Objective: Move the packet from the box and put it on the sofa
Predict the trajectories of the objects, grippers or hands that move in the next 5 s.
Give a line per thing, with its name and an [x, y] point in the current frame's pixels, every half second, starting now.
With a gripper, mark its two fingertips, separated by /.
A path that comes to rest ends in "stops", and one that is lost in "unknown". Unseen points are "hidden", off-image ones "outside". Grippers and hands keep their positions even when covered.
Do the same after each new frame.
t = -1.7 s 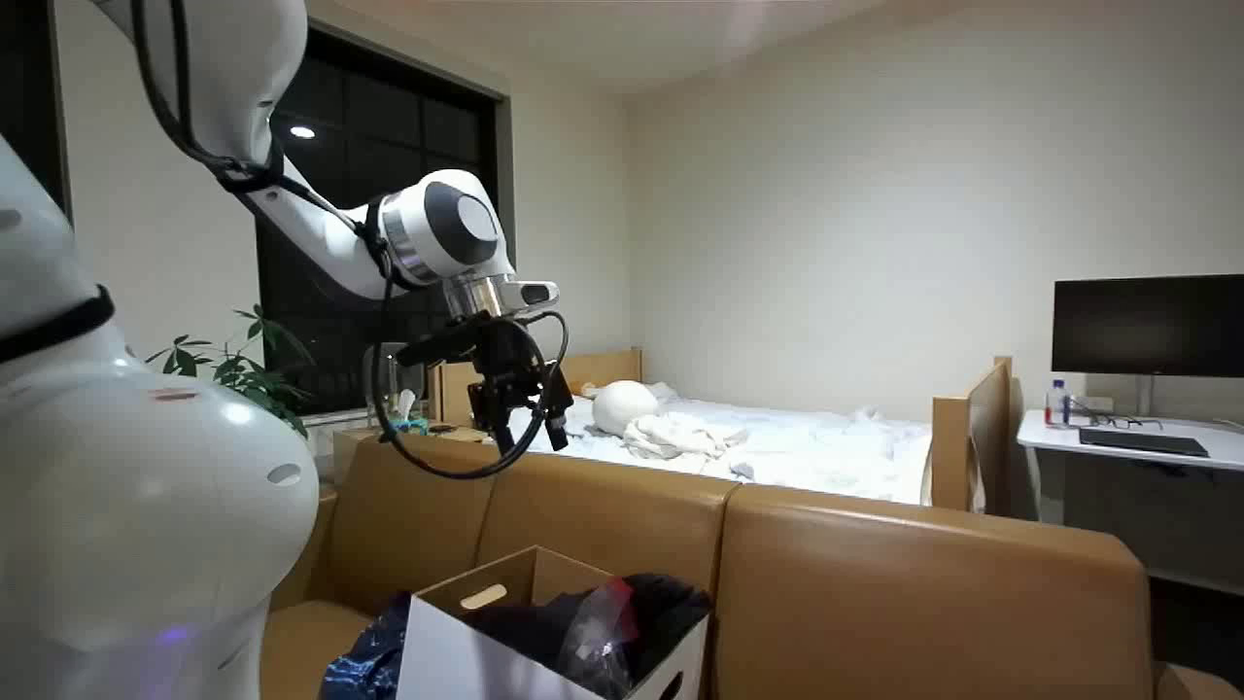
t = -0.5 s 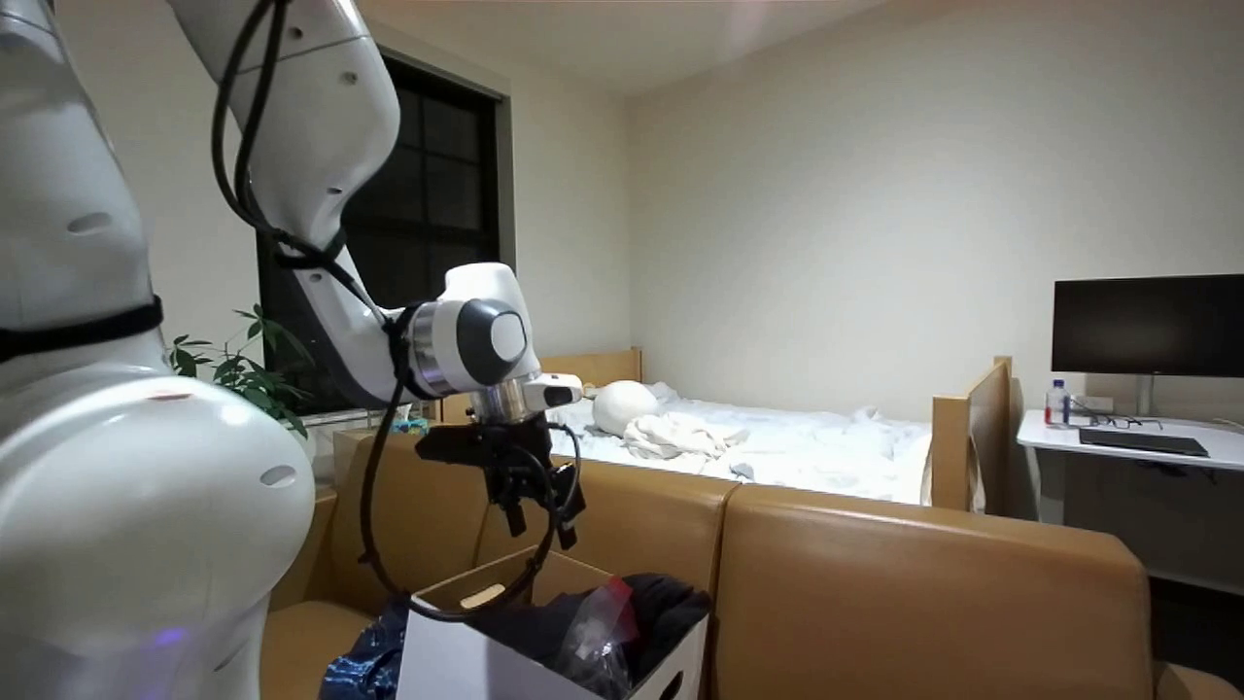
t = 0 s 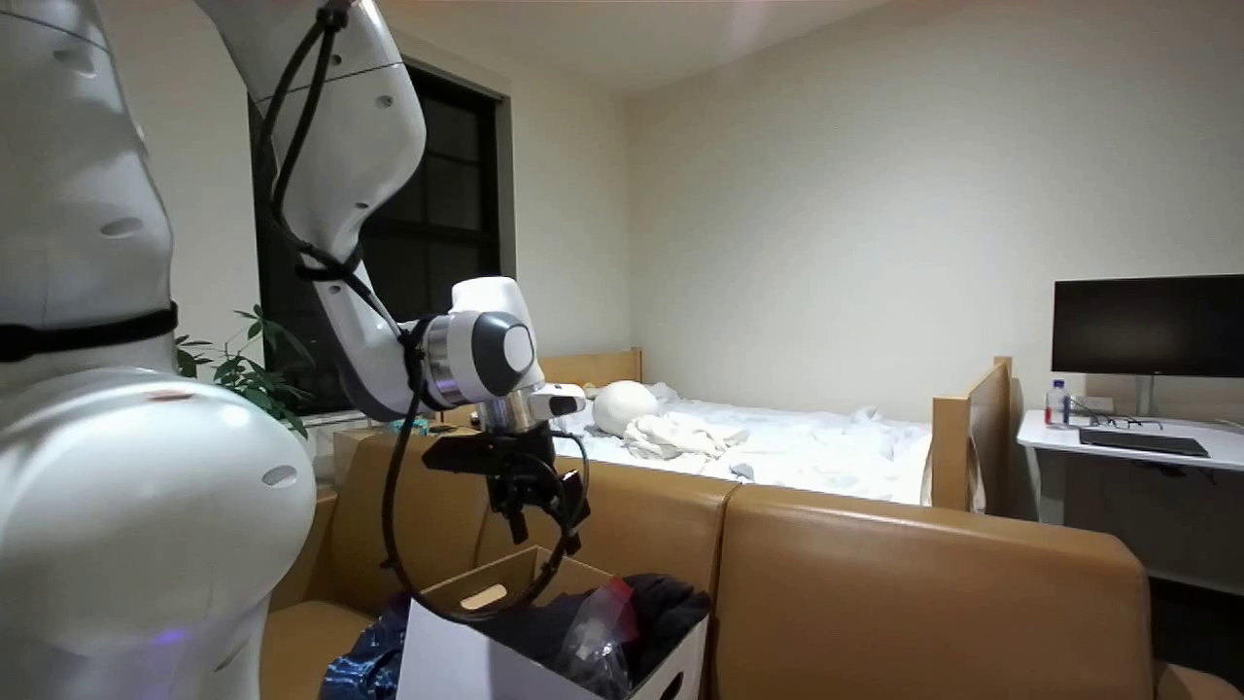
gripper: [572, 551]/[525, 541] [633, 587]/[584, 570] [610, 612]/[573, 589] [597, 631]/[583, 616] [614, 576]/[613, 574] [665, 494]/[665, 491] [665, 454]/[665, 453] [611, 535]/[604, 511] [618, 563]/[590, 522] [625, 623]/[579, 589] [679, 603]/[625, 591]

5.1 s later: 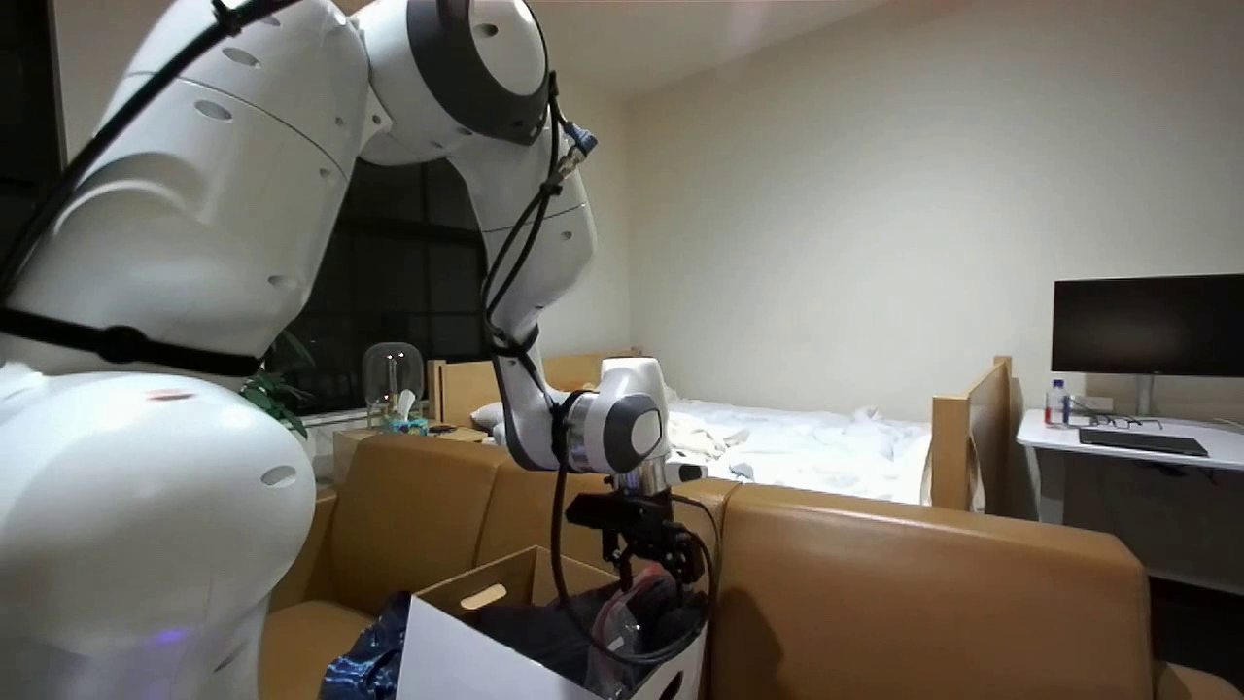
clear zip bag with red seal: [624, 638] [619, 647] [615, 651] [614, 650] [613, 648] [612, 647] [610, 641] hidden [601, 572] stops
gripper: [681, 605]/[629, 590] [656, 646]/[617, 613] [621, 609]/[602, 574] [596, 641]/[589, 625] [610, 622]/[609, 619] [616, 589]/[616, 586] [620, 573]/[621, 569] [607, 515]/[607, 511] [625, 443]/[625, 440] [626, 462]/[626, 461] [583, 496]/[580, 472]

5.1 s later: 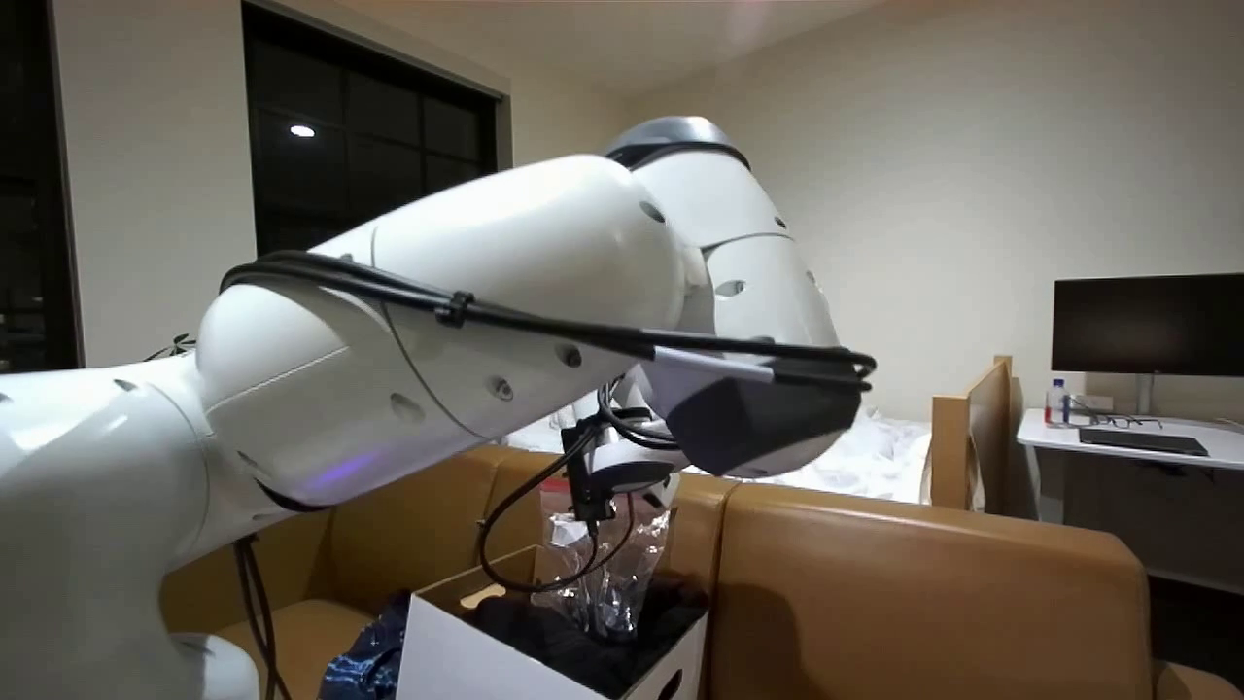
clear zip bag with red seal: [606, 564] [610, 562] [610, 562] [610, 562] [610, 562] [615, 566] [622, 574] [626, 581] [626, 580] [654, 565] [692, 537]
gripper: [572, 509]/[567, 479] [531, 563]/[511, 519] [541, 606]/[507, 569] [573, 602]/[529, 583] [609, 575]/[562, 576] [617, 545]/[577, 545] [623, 602]/[600, 602] [617, 602]/[612, 601] [605, 590]/[604, 590] [653, 551]/[651, 551] [691, 515]/[689, 514]

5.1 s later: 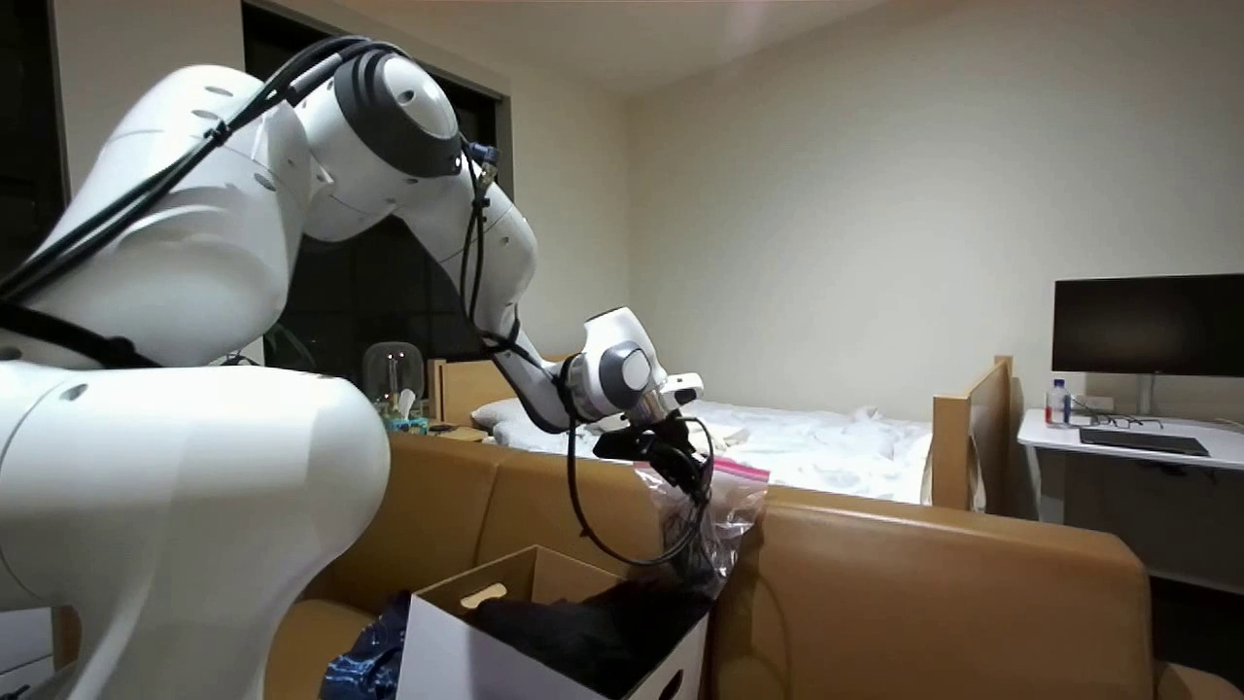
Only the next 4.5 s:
clear zip bag with red seal: [702, 529] [805, 559] [909, 590] [991, 614] hidden hidden hidden hidden hidden hidden
gripper: [701, 507]/[699, 506] [799, 520]/[797, 519] [916, 555]/[913, 555] [973, 583]/[964, 581] [989, 567]/[957, 556] [914, 572]/[869, 555] [788, 550]/[746, 530] [680, 494]/[638, 472] [634, 472]/[582, 447] [609, 460]/[548, 429]

